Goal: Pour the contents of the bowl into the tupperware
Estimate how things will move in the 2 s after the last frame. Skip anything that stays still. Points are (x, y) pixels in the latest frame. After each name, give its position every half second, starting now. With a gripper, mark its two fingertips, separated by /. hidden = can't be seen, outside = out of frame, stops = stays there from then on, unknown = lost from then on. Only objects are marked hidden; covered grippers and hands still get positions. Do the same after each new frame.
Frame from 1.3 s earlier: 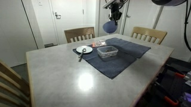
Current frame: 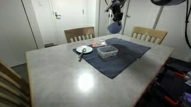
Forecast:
blue bowl: (115, 28) (117, 33) (120, 38) (119, 40) (118, 43)
gripper: (120, 26)/(119, 26) (124, 27)/(124, 27) (123, 36)/(123, 36) (122, 37)/(121, 37) (122, 32)/(122, 35)

